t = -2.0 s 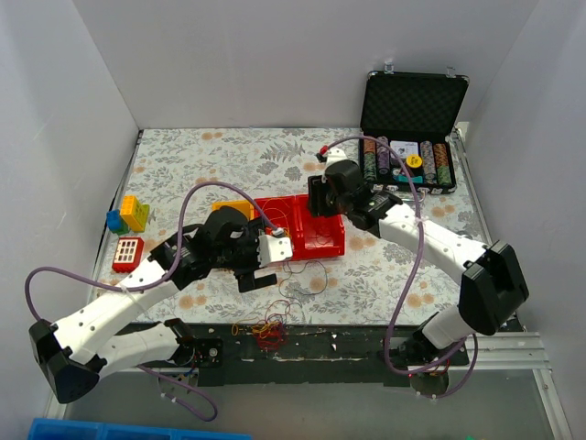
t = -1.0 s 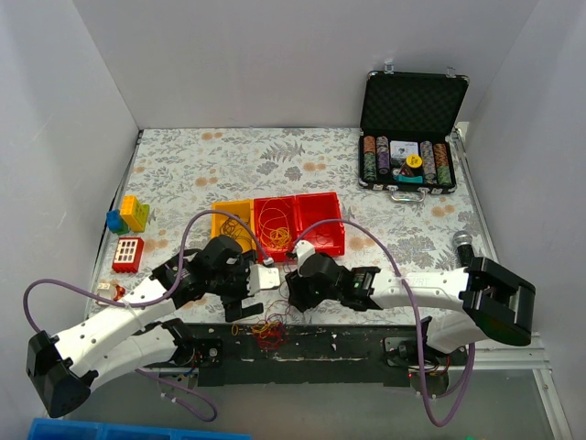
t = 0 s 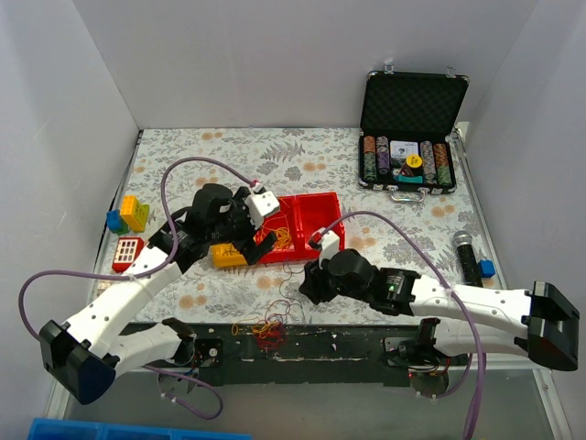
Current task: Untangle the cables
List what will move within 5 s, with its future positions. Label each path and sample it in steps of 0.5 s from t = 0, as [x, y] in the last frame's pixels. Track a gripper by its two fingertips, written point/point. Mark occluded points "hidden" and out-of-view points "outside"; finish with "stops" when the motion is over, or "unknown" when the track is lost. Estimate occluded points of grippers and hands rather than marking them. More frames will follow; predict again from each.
black cable: [296, 285] [295, 286] [297, 287] [293, 285] [288, 286] [282, 285] [270, 272] [261, 266] [247, 253] [222, 170] [217, 176]
yellow cable: [259, 327] [259, 327] [258, 326] [259, 319] [260, 313] [262, 304] [264, 281] [262, 278] [264, 279] [296, 300] [312, 301]
red cable: [272, 328] [272, 328] [271, 324] [269, 316] [268, 310] [268, 301] [268, 279] [268, 278] [267, 286] [299, 305] [312, 307]
robot's left gripper: [256, 219]/[274, 250] [258, 236]/[271, 267] [256, 242]/[269, 274] [268, 246]/[279, 277] [275, 258]/[278, 269] [277, 256]/[277, 258] [275, 234]/[275, 235] [270, 232]/[271, 234] [258, 204]/[259, 206] [218, 127]/[220, 128] [211, 127]/[213, 128]
robot's right gripper: [299, 288]/[310, 280] [296, 310]/[304, 302] [289, 282]/[289, 282] [283, 265]/[283, 265] [275, 259]/[275, 259] [278, 258]/[285, 252] [282, 289]/[300, 272] [263, 284]/[284, 268] [271, 282]/[271, 282] [305, 304]/[305, 304] [318, 305]/[318, 305]

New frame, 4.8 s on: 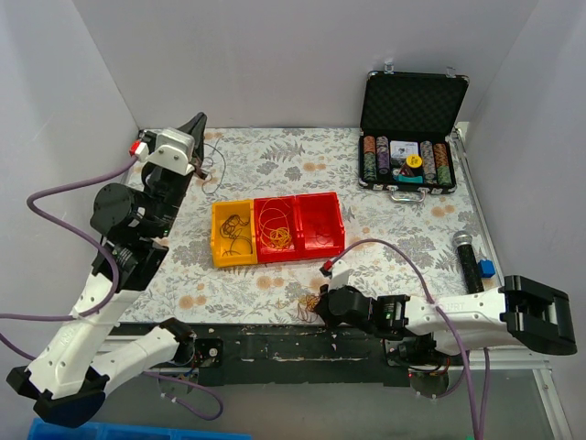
black cable: [213, 168] [225, 193] [234, 214] [235, 223] [235, 228] stops
yellow cable: [309, 303] [316, 296] [320, 294] [321, 292] [321, 291] [321, 291] [321, 291] [321, 292] [320, 294] [320, 298] [317, 301]
red cable: [309, 309] [316, 304] [320, 302] [320, 301] [320, 300] [320, 300] [320, 300] [320, 300] [320, 301] stops
robot's left gripper: [205, 113]/[207, 114] [222, 151]/[224, 152] [228, 163]/[229, 164] [233, 174]/[235, 175] [243, 196]/[244, 197] [241, 208]/[244, 211] [234, 180]/[260, 202] [280, 257]/[285, 290] [299, 279]/[300, 310] [306, 282]/[307, 305] [304, 291]/[304, 293]
robot's right gripper: [315, 307]/[315, 307] [322, 302]/[322, 302] [327, 300]/[327, 300] [327, 300]/[327, 300] [327, 299]/[327, 299] [327, 298]/[327, 298] [327, 299]/[327, 299] [326, 299]/[328, 298] [323, 300]/[329, 297] [321, 302]/[333, 296] [322, 309]/[334, 305]

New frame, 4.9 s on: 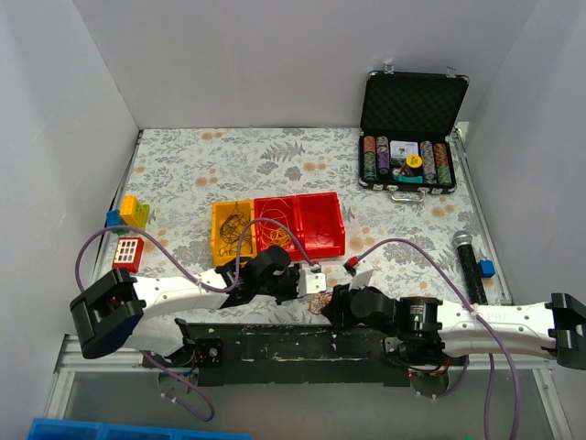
yellow cable: [319, 302] [310, 298] [302, 296] [296, 292] [296, 285] [295, 276] [294, 271] [292, 272] [291, 272] [294, 259] [299, 230]
red cable: [319, 304] [310, 302] [302, 299] [297, 295] [302, 291] [300, 283] [298, 278] [294, 280] [292, 279] [299, 279] [311, 276]
robot's left gripper: [306, 290]/[306, 292] [294, 288]/[294, 290] [290, 290]/[290, 292] [287, 288]/[287, 290] [278, 266]/[278, 268] [285, 251]/[286, 253] [282, 254]/[283, 256] [278, 254]/[279, 256] [274, 252]/[275, 254] [272, 249]/[272, 251] [266, 163]/[267, 164]
robot's right gripper: [322, 310]/[334, 305] [315, 312]/[325, 308] [300, 309]/[311, 304] [299, 302]/[300, 302] [319, 304]/[319, 304] [317, 305]/[332, 297] [308, 283]/[332, 268] [303, 278]/[320, 260] [301, 278]/[310, 265] [308, 275]/[308, 275] [323, 282]/[323, 282]

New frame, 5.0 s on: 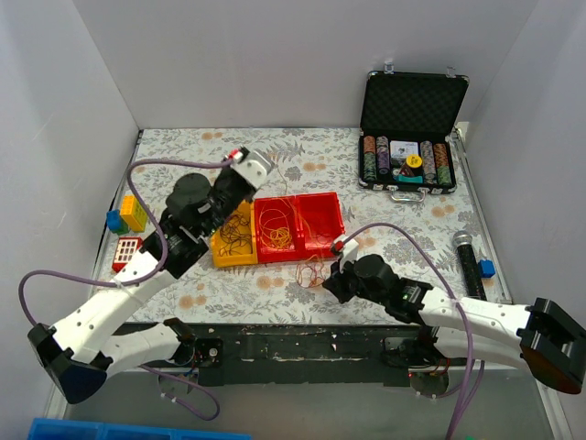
yellow cable: [299, 225] [272, 84] [231, 38] [249, 80] [268, 122] [282, 163] [280, 193] [277, 220] [278, 229] stops
red cable: [311, 274] [318, 279] [322, 281] [324, 254] [325, 227] [326, 206] [323, 221] [321, 234] [320, 237] stops
robot's left gripper: [265, 155]/[266, 157] [225, 40]/[227, 41] [200, 6]/[204, 7] [256, 112]/[259, 113] [246, 109]/[248, 110] [251, 125]/[252, 126] [258, 165]/[259, 166] [261, 191]/[263, 192] [268, 201]/[269, 202] [278, 209]/[284, 217] [264, 173]/[287, 197]
robot's right gripper: [323, 283]/[323, 283] [330, 300]/[330, 300] [333, 300]/[333, 300] [316, 221]/[316, 221] [320, 204]/[320, 204] [331, 206]/[331, 206] [330, 217]/[330, 217] [317, 219]/[317, 219] [304, 211]/[317, 210] [310, 206]/[329, 204] [315, 212]/[336, 208]

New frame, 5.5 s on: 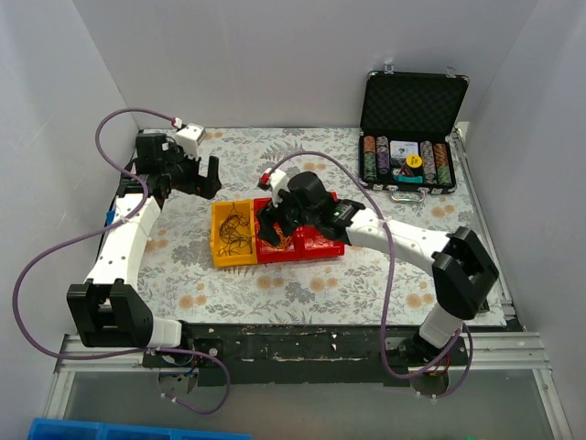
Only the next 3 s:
robot's left gripper: [193, 175]/[222, 185] [185, 179]/[213, 186] [184, 183]/[213, 189] [183, 184]/[212, 190] [182, 184]/[211, 190] [180, 184]/[210, 187] [174, 198]/[205, 196]
robot's right gripper: [259, 234]/[274, 216] [255, 234]/[266, 219] [263, 225]/[263, 225] [283, 207]/[283, 207] [279, 218]/[285, 215] [278, 208]/[302, 196] [330, 236]/[357, 227]

